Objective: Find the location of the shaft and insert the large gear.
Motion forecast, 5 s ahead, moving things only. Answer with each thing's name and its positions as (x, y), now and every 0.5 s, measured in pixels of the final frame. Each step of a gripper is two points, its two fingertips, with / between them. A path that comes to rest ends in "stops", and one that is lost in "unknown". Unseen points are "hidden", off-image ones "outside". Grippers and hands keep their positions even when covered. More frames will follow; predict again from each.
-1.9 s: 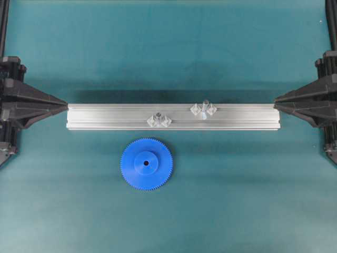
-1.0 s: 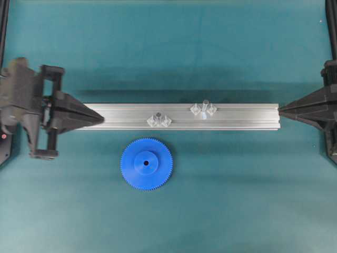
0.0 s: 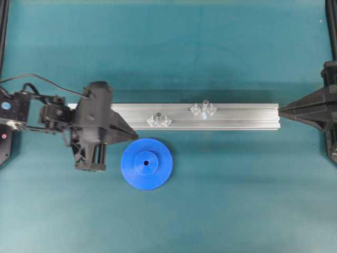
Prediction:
left gripper: (138, 135)/(138, 139) (148, 143)/(148, 147) (148, 151)/(148, 155) (148, 154)/(148, 160) (148, 153)/(147, 162) (149, 154)/(148, 164) (148, 154)/(147, 166) (150, 149)/(147, 174) (151, 145)/(149, 179) stops

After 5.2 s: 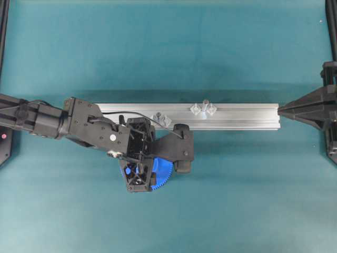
large blue gear: (146, 164) (146, 164) (146, 164) (148, 163) (154, 154) (166, 140) (179, 127) (192, 114) (206, 108) (215, 104) (213, 103)
left gripper: (151, 146)/(148, 179) (148, 151)/(145, 176) (148, 151)/(145, 176) (150, 150)/(147, 175) (156, 141)/(153, 166) (167, 128)/(164, 153) (181, 114)/(177, 140) (194, 101)/(190, 126) (208, 94)/(204, 120) (218, 90)/(212, 116) (216, 89)/(211, 115)

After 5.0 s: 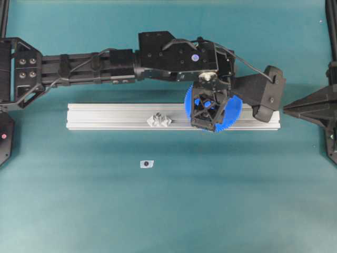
large blue gear: (213, 103) (209, 104) (207, 101) (207, 101) (207, 101) (206, 100) (206, 103) (204, 107) stops
left gripper: (216, 89)/(211, 115) (212, 90)/(207, 115) (210, 88)/(205, 113) (209, 87)/(204, 112) (209, 87)/(205, 112) (209, 87)/(205, 111) (209, 87)/(206, 113) (210, 83)/(207, 112) (210, 76)/(207, 109) (209, 69)/(207, 106) (206, 63)/(203, 102)

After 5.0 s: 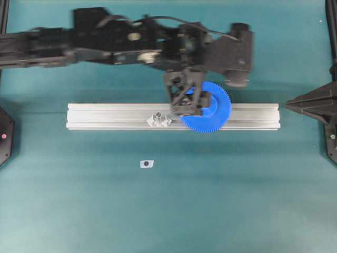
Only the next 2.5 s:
left gripper: (206, 63)/(203, 102) (198, 69)/(196, 108) (184, 71)/(185, 107) (172, 74)/(175, 107) (163, 79)/(165, 112) (156, 78)/(157, 111)

